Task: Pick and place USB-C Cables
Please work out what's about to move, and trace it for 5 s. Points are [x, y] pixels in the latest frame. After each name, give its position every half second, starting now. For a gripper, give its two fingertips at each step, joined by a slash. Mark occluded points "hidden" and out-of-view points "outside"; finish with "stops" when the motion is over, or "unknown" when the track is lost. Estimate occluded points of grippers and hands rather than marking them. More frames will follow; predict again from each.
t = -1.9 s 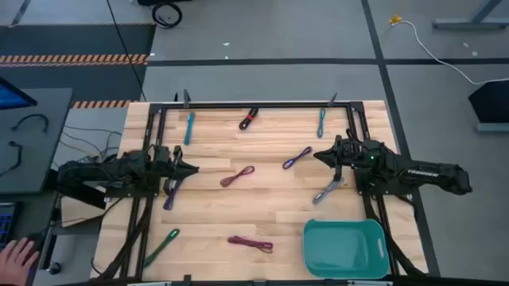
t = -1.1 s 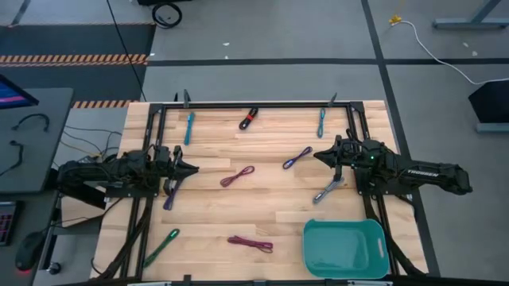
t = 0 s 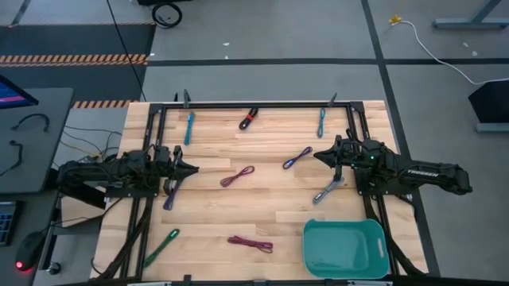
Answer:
gray coiled cable: [328, 189] [328, 189] [328, 189] [328, 189] [328, 189] hidden hidden hidden hidden [319, 204] [317, 233]
robot's left gripper: [199, 170]/[198, 171] [199, 170]/[198, 171] [199, 166]/[199, 167] [199, 163]/[199, 165] [199, 162]/[199, 163] [198, 158]/[198, 159] stops
robot's right gripper: [313, 155]/[313, 154] [313, 155]/[313, 154] [314, 151]/[314, 151] [338, 113]/[338, 113] [336, 114]/[336, 114] [333, 171]/[334, 169] [330, 190]/[329, 180] [320, 201]/[319, 192] [318, 194]/[318, 194] [308, 198]/[308, 198] [310, 228]/[310, 228]

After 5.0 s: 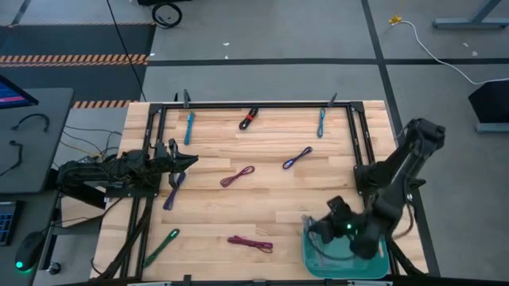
gray coiled cable: [317, 233] [319, 251] [321, 252] stops
maroon coiled cable: [237, 176] [237, 176] [237, 176] [237, 176] [237, 176] [237, 176] [237, 176] [240, 176] [281, 182] [316, 230] [334, 245]
robot's right gripper: [310, 228]/[310, 228] [310, 242]/[311, 242] [315, 236]/[320, 234] [308, 246]/[314, 244] [261, 190]/[264, 190] [229, 186]/[228, 180] [229, 184]/[227, 178] [235, 178]/[235, 177] [272, 180]/[273, 180] [308, 226]/[308, 226] [332, 240]/[334, 239]

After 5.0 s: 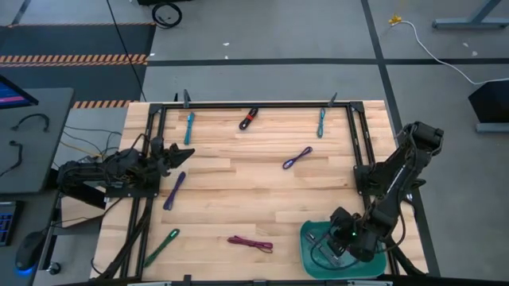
purple coiled cable: [174, 191] [174, 191] [174, 191] [174, 191] [174, 191] [181, 191] [198, 185] [239, 167] [259, 160] [273, 158] [290, 154]
robot's left gripper: [194, 151]/[194, 151] [192, 149]/[191, 149] [190, 138]/[189, 137] [202, 148]/[202, 148] [176, 175]/[179, 176] [181, 177]/[189, 178] [196, 175]/[197, 176] [245, 149]/[245, 150] [264, 142]/[264, 143] [277, 141]/[277, 143] [274, 143]/[276, 148]
robot's right gripper: [332, 240]/[334, 239] [331, 250]/[333, 246] [314, 230]/[313, 224] [294, 178]/[295, 172] [290, 180]/[291, 174] [286, 167]/[288, 162] [289, 174]/[290, 168] [289, 186]/[289, 181] [268, 170]/[270, 160] [257, 169]/[259, 162] [276, 158]/[277, 158]

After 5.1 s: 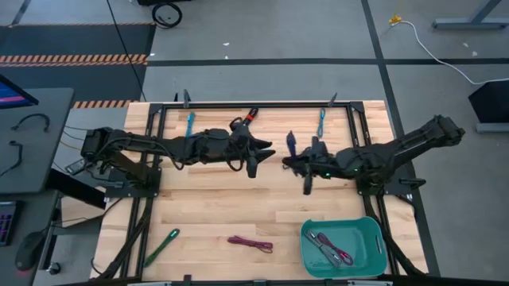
purple coiled cable: [293, 153] [330, 199] [358, 237] [352, 247] [350, 249] [344, 256] stops
navy blue coiled cable: [297, 157] [297, 157] [297, 157] [297, 157] [297, 157] [297, 157] [297, 157] hidden hidden hidden [285, 203]
robot's left gripper: [272, 145]/[275, 152] [262, 157]/[266, 163] [259, 161]/[263, 166] [260, 167]/[263, 172] [236, 170]/[237, 177] [214, 163]/[215, 171] [213, 164]/[214, 172] [213, 162]/[214, 170] stops
robot's right gripper: [282, 161]/[283, 160] [339, 239]/[339, 239] [359, 247]/[360, 247] [366, 263]/[370, 259] [355, 249]/[360, 246] [356, 263]/[362, 259] [321, 237]/[330, 231] [273, 183]/[276, 176] [287, 164]/[286, 153] [294, 165]/[293, 161] [277, 176]/[278, 175]

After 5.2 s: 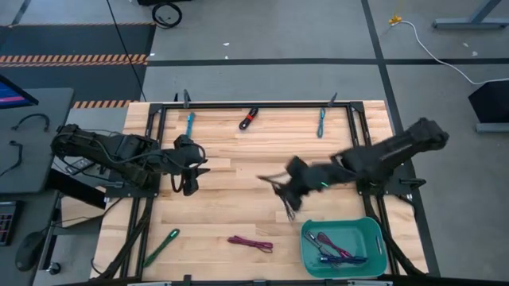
navy blue coiled cable: [285, 203] [307, 219] [328, 236] [338, 243] stops
green coiled cable: [161, 248] [161, 248] [161, 248] [161, 248] [161, 248] [161, 248] [175, 243] [197, 235] [219, 226] [245, 211] [272, 193]
robot's left gripper: [208, 161]/[210, 169] [208, 164]/[210, 172] [215, 159]/[217, 166] [222, 173]/[225, 179] [179, 215]/[186, 219] [167, 230]/[176, 235] [174, 224]/[178, 227] [176, 227]/[176, 227] [219, 212]/[220, 213] [264, 178]/[264, 178] [275, 158]/[276, 159]
robot's right gripper: [276, 193]/[277, 192] [331, 236]/[333, 233] [336, 247]/[337, 242] [332, 235]/[333, 227] [331, 175]/[332, 166] [333, 176]/[333, 167] [330, 170]/[332, 161] [321, 168]/[323, 160] [317, 181]/[319, 173] [298, 200]/[299, 189] [274, 189]/[275, 179]

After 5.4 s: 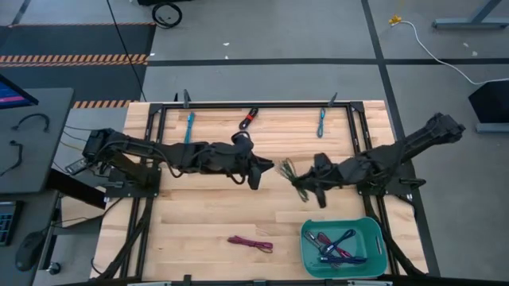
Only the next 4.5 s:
green coiled cable: [294, 180] [329, 228] [343, 248] stops
robot's left gripper: [272, 161]/[274, 162] [257, 163]/[261, 168] [257, 164]/[261, 169] [244, 205]/[242, 213] [202, 181]/[208, 183] [193, 152]/[200, 155] [187, 132]/[194, 133] [185, 127]/[193, 127] [188, 128]/[192, 128] [189, 134]/[194, 135]
robot's right gripper: [292, 185]/[292, 184] [343, 245]/[342, 243] [353, 255]/[352, 250] [339, 228]/[338, 222] [330, 198]/[330, 192] [316, 173]/[317, 166] [310, 165]/[312, 160] [309, 128]/[313, 125] [300, 130]/[304, 127] [293, 144]/[296, 140]

